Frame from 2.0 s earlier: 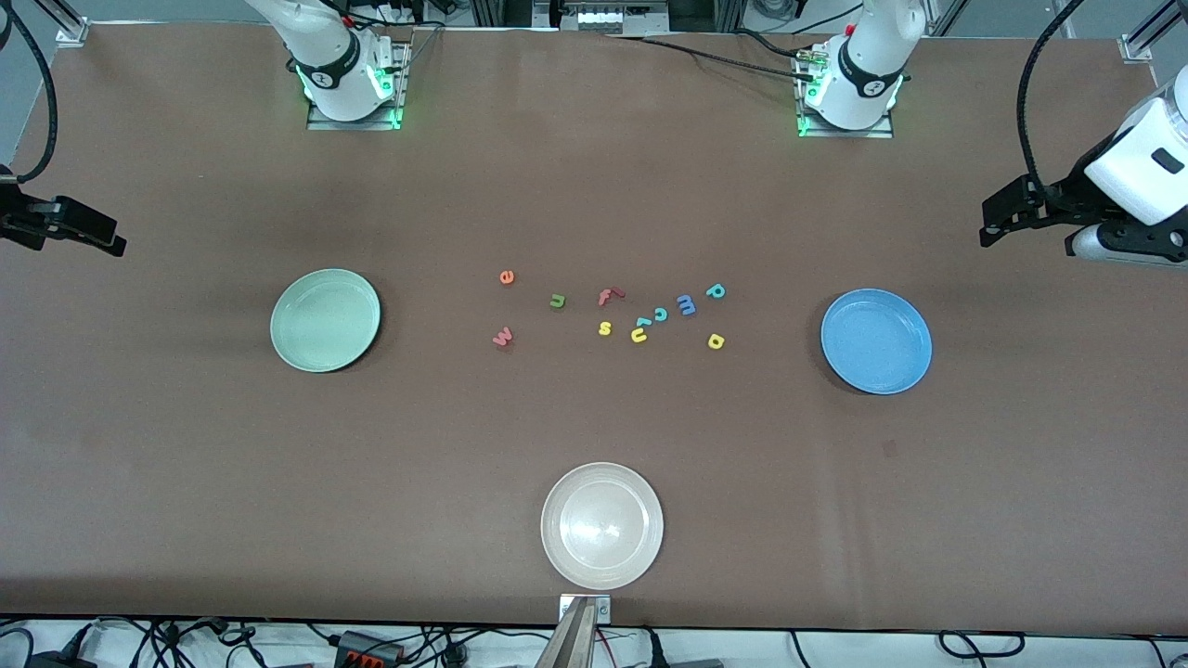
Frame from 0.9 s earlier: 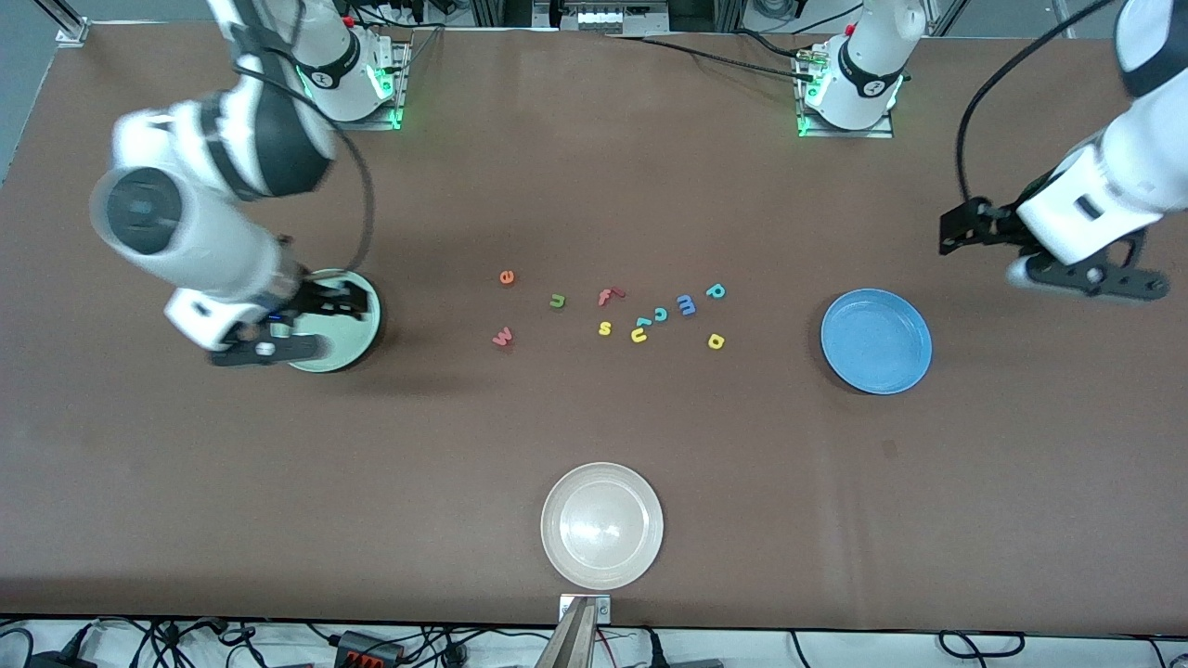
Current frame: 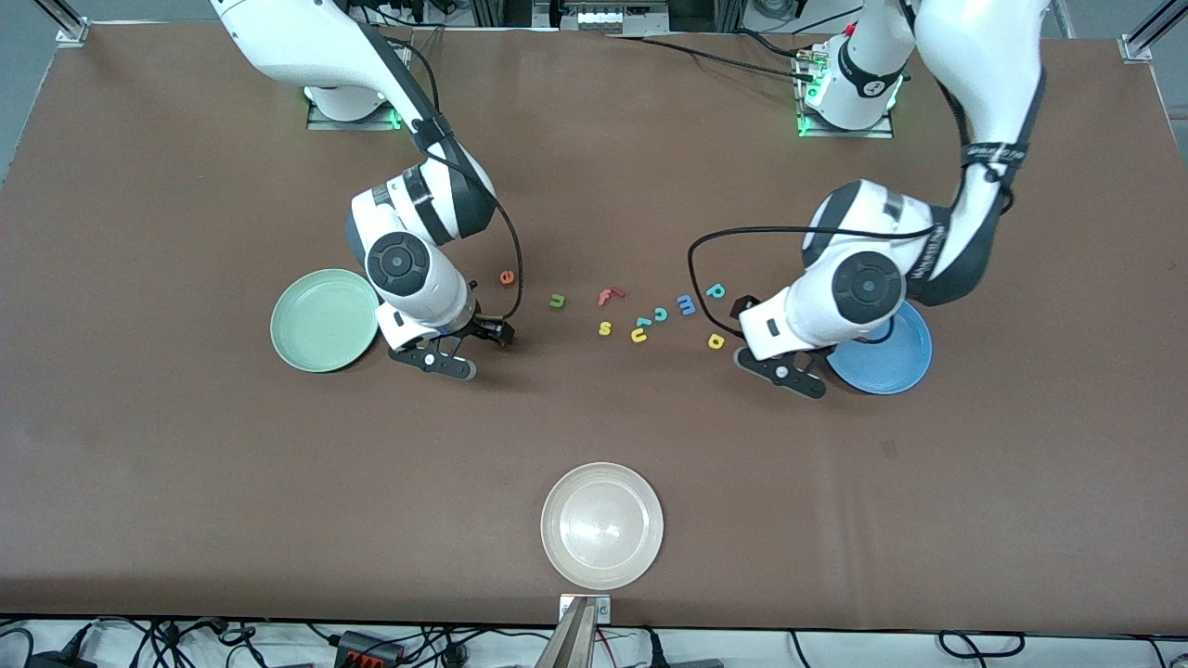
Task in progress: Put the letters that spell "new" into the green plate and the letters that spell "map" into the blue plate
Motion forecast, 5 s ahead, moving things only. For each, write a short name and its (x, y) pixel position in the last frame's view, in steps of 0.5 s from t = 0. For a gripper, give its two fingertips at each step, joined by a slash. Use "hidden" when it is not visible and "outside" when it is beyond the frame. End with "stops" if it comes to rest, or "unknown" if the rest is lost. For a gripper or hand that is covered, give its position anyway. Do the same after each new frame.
red letter w: (503, 338) (503, 338) hidden hidden hidden hidden hidden hidden hidden hidden (345, 321)
yellow letter a: (715, 341) hidden hidden hidden hidden hidden hidden (878, 362) stops
robot's left gripper: (745, 322)/(795, 345) (706, 327)/(750, 350) (699, 332)/(731, 349) (712, 338)/(725, 345) (799, 342)/(813, 350) (873, 353)/(886, 360) (842, 339)/(877, 360) (740, 308)/(790, 321) (663, 300)/(709, 294) (676, 307)/(706, 302) (675, 309)/(695, 306)
robot's right gripper: (451, 326)/(497, 339) (465, 318)/(496, 346) (486, 320)/(511, 345) (486, 327)/(509, 349) (490, 327)/(512, 348) (497, 336)/(507, 344) (420, 340)/(431, 348) (327, 322)/(340, 328) (332, 317)/(346, 323) (331, 302)/(378, 317) (428, 290)/(477, 291)

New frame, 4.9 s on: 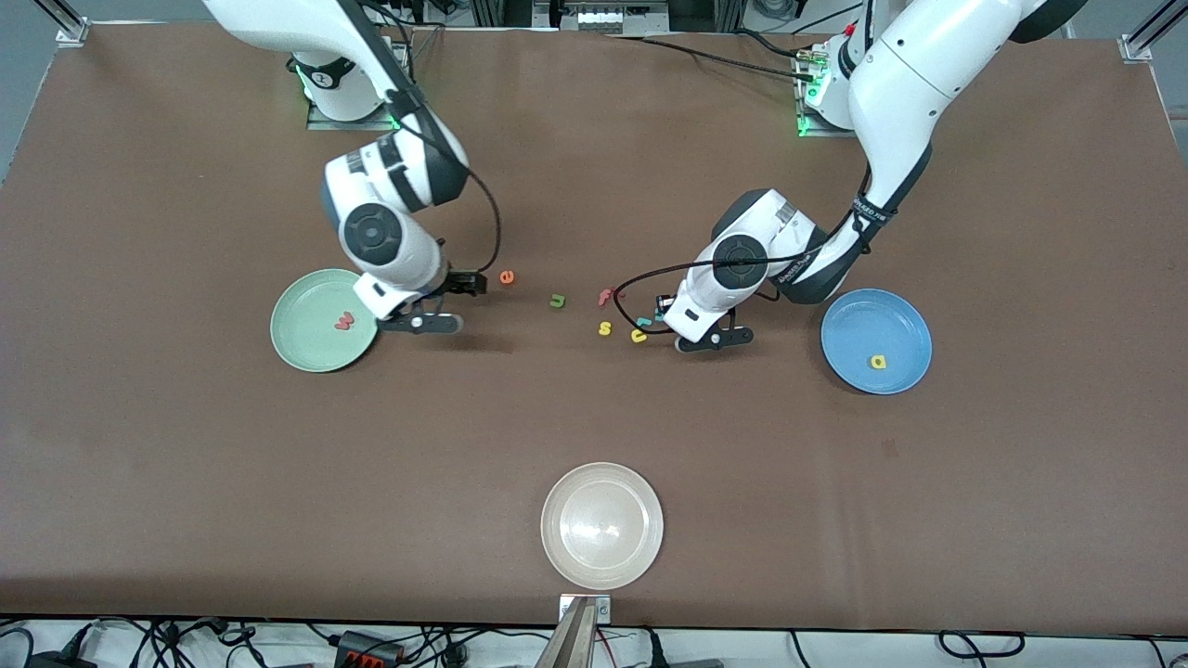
orange letter e: (507, 276) hidden hidden hidden hidden hidden hidden hidden hidden (321, 330) (321, 330)
robot's left gripper: (675, 309)/(697, 306) (683, 309)/(696, 307) (767, 322)/(782, 323) (852, 330)/(866, 334) (834, 324)/(868, 333) (756, 303)/(802, 325) (704, 276)/(739, 307) (712, 279)/(738, 304) (714, 288)/(727, 301) (740, 304)/(750, 313) (846, 329)/(858, 339)
robot's right gripper: (420, 290)/(469, 292) (479, 293)/(522, 289) (487, 279)/(527, 279) (499, 279)/(517, 279) (471, 292)/(485, 293) (337, 327)/(351, 330) (310, 326)/(323, 328) (295, 329)/(334, 334) (384, 340)/(434, 333) (469, 330)/(508, 329) (528, 311)/(561, 316)

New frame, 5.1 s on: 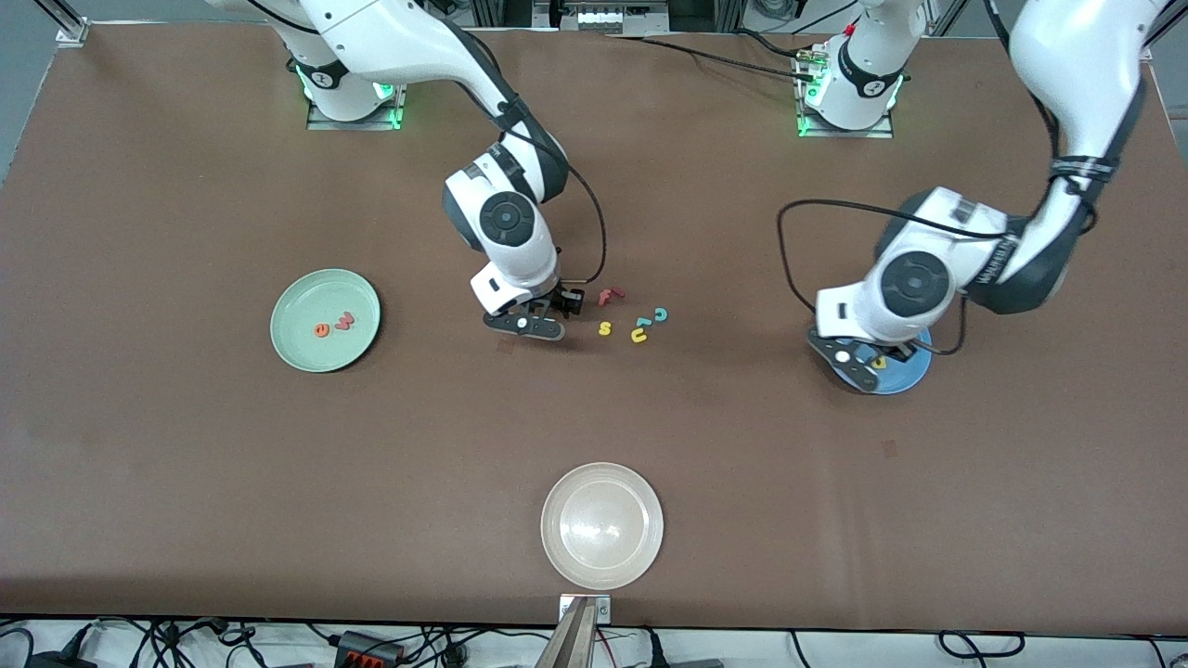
robot's left gripper: (863, 330)/(875, 341) (884, 322)/(897, 332) (868, 315)/(907, 347) (920, 293)/(972, 325) (965, 273)/(1026, 303) (974, 259)/(1046, 277) (985, 273)/(1059, 274) (973, 248)/(1047, 250) stops
robot's right gripper: (534, 308)/(566, 313) (547, 302)/(577, 307) (544, 297)/(572, 302) (535, 309)/(548, 313) (404, 329)/(419, 332) (311, 309)/(325, 311) (314, 297)/(328, 298) (307, 299)/(334, 302) (275, 313)/(328, 319) (211, 338)/(271, 348) (110, 327)/(175, 338)

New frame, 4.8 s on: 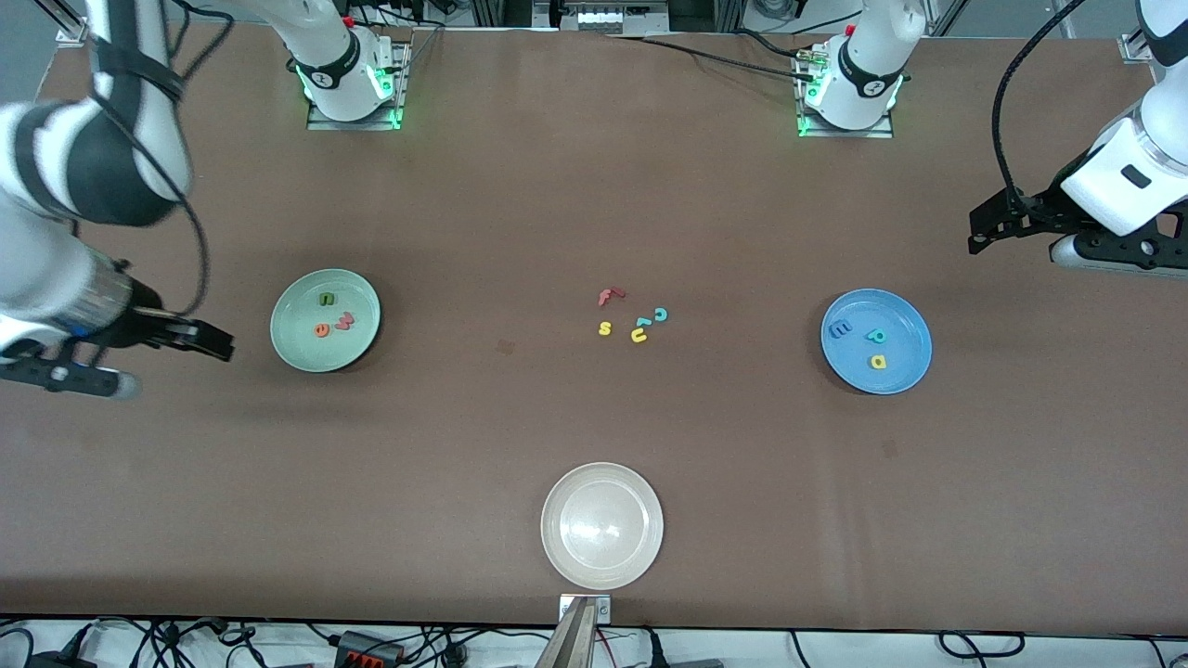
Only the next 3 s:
robot's right gripper: (166, 342)/(230, 354) (37, 298)/(104, 308) (25, 268)/(99, 277) (19, 256)/(95, 263) (38, 223)/(111, 230) (44, 215)/(115, 223) (51, 219)/(121, 226)

